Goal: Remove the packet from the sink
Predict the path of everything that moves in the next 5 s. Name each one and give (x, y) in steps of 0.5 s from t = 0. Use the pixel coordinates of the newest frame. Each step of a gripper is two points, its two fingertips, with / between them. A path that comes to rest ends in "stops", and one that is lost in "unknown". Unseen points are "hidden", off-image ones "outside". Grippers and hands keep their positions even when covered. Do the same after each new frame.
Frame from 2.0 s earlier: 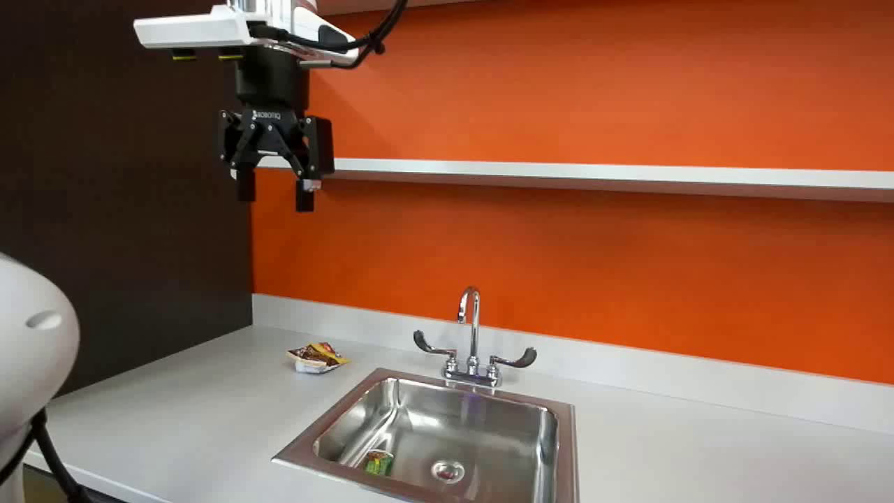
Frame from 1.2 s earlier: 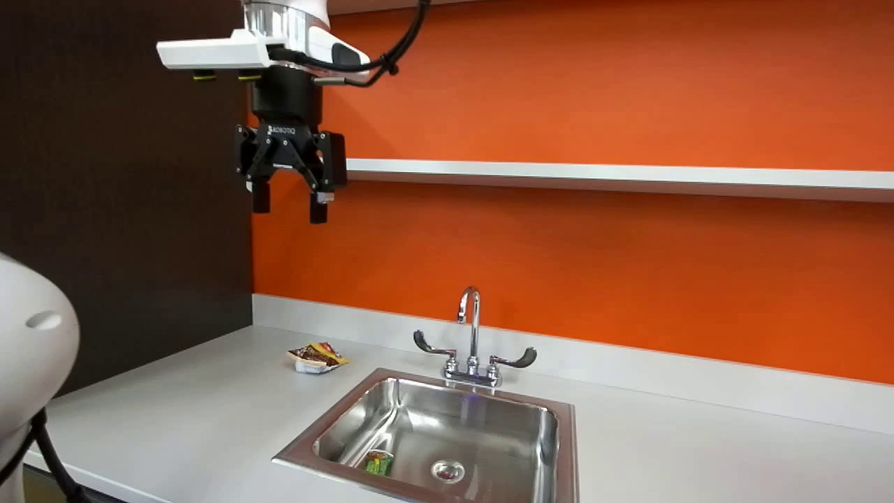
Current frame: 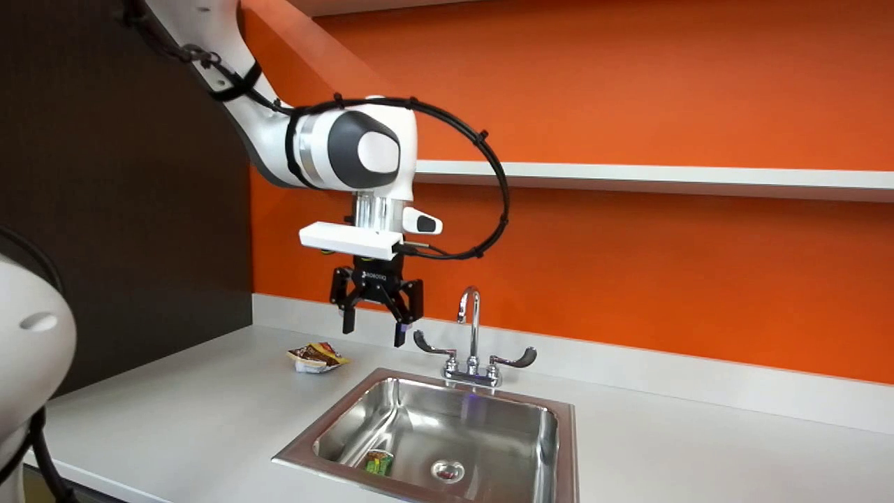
gripper: (400, 345)/(351, 334) (417, 376)/(371, 368) (411, 394)/(366, 388) (404, 414)/(359, 408) (404, 427)/(359, 423) (401, 439)/(356, 436) (398, 453)/(353, 449) (398, 453)/(353, 449) (398, 457)/(353, 454) (399, 465)/(354, 461) (405, 469)/(360, 467)

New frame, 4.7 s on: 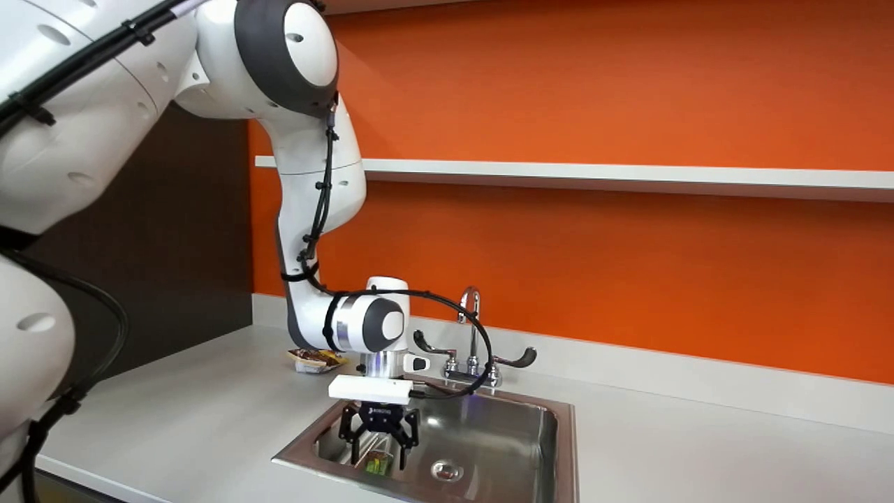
green snack packet: (377, 465) (377, 465) (377, 465) (377, 465) (378, 466) (381, 465) (377, 452) (374, 439) (365, 426) (343, 415) (320, 404)
gripper: (402, 467)/(357, 463) (406, 472)/(361, 469) (408, 472)/(364, 470) (408, 473)/(364, 471) (406, 474)/(365, 472) (394, 479)/(375, 478) (394, 477)/(375, 476) (394, 445)/(375, 444) (383, 425)/(363, 425) (364, 409)/(344, 409) (341, 394)/(320, 396)

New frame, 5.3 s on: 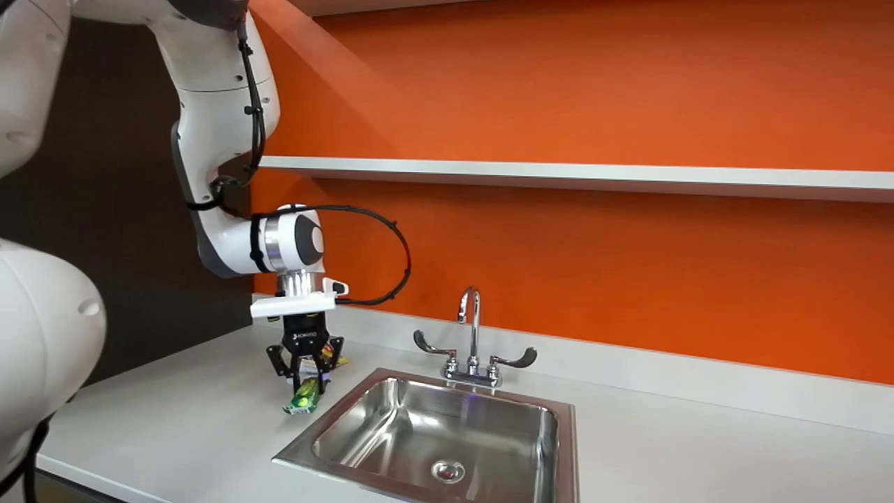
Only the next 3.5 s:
green snack packet: (304, 397) (293, 404) (284, 411) stops
gripper: (323, 392)/(301, 396) (301, 399)/(279, 403) (301, 405)/(278, 410) (312, 395)/(267, 405) (317, 381)/(271, 388) (323, 377)/(279, 379) (324, 384)/(282, 378) (324, 394)/(285, 382)

